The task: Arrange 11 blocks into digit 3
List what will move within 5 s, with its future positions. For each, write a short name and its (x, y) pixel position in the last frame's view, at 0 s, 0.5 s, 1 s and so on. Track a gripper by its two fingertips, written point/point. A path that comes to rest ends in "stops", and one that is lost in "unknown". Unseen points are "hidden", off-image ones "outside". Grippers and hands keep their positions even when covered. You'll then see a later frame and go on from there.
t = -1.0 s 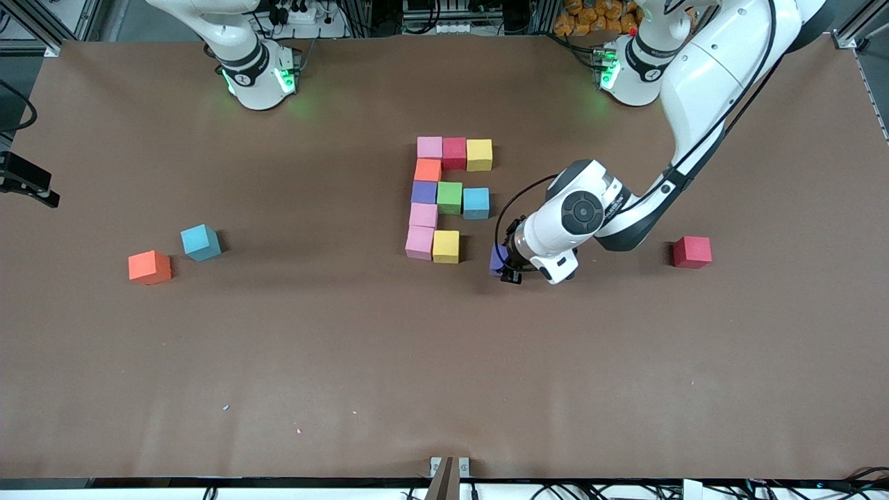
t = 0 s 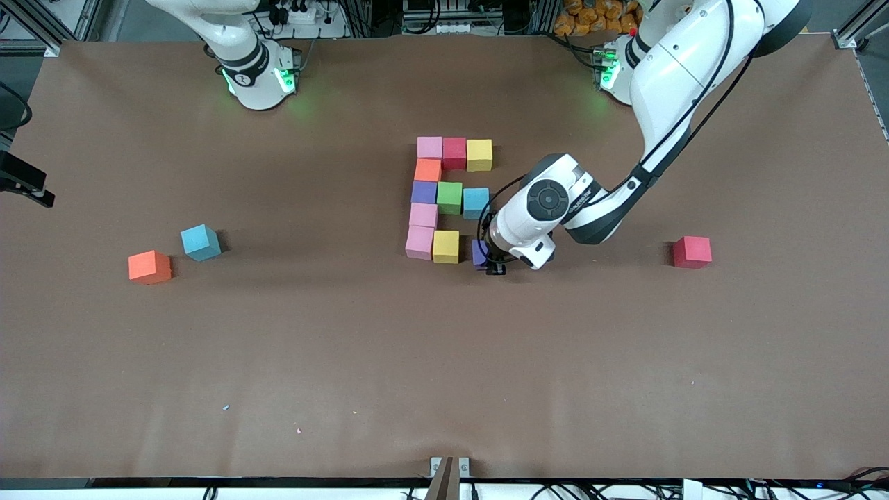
robot's left gripper: (485, 265)/(482, 245) (477, 263)/(474, 243) (471, 262)/(469, 243) (471, 262)/(470, 242) (471, 261)/(471, 242) (474, 263)/(474, 236) (472, 262)/(473, 228) (482, 262)/(486, 226) (515, 277)/(532, 241) (545, 286)/(576, 256) (589, 262)/(634, 248)

